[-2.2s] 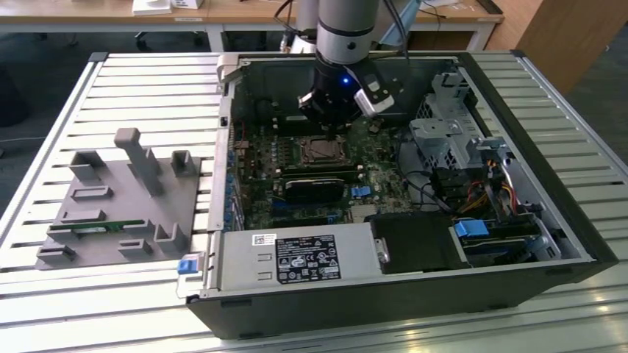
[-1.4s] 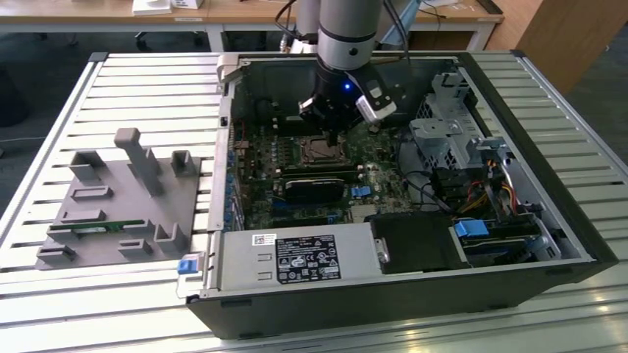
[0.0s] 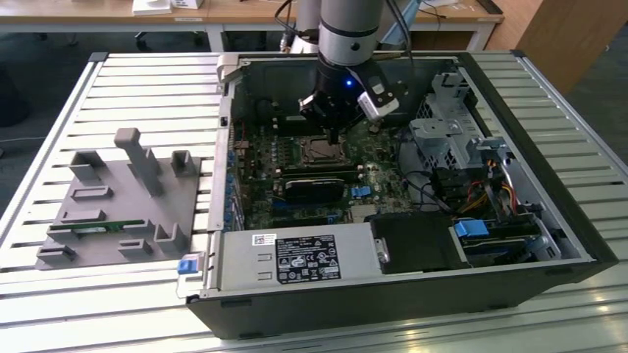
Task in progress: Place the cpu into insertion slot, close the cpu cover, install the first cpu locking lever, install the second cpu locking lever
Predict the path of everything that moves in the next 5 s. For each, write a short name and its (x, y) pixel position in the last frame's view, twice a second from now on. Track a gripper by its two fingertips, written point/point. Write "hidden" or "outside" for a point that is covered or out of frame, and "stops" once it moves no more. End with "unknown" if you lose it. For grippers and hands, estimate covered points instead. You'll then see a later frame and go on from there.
gripper: (332, 148)/(332, 148) (334, 153)/(333, 153) (334, 158)/(334, 158) (332, 161)/(332, 161) (327, 161)/(327, 161) (326, 161)/(326, 161) (322, 162)/(321, 162) (317, 164)/(316, 164) (316, 167)/(315, 167) stops

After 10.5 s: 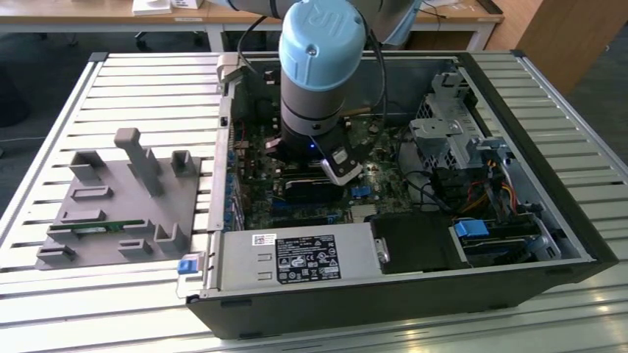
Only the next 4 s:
gripper: (303, 172)/(302, 172) (302, 171)/(302, 171) (301, 170)/(301, 170) (300, 169)/(300, 169) (299, 169)/(299, 169) (299, 168)/(299, 169) (299, 166)/(299, 166) (299, 162)/(299, 162) (299, 158)/(299, 158)

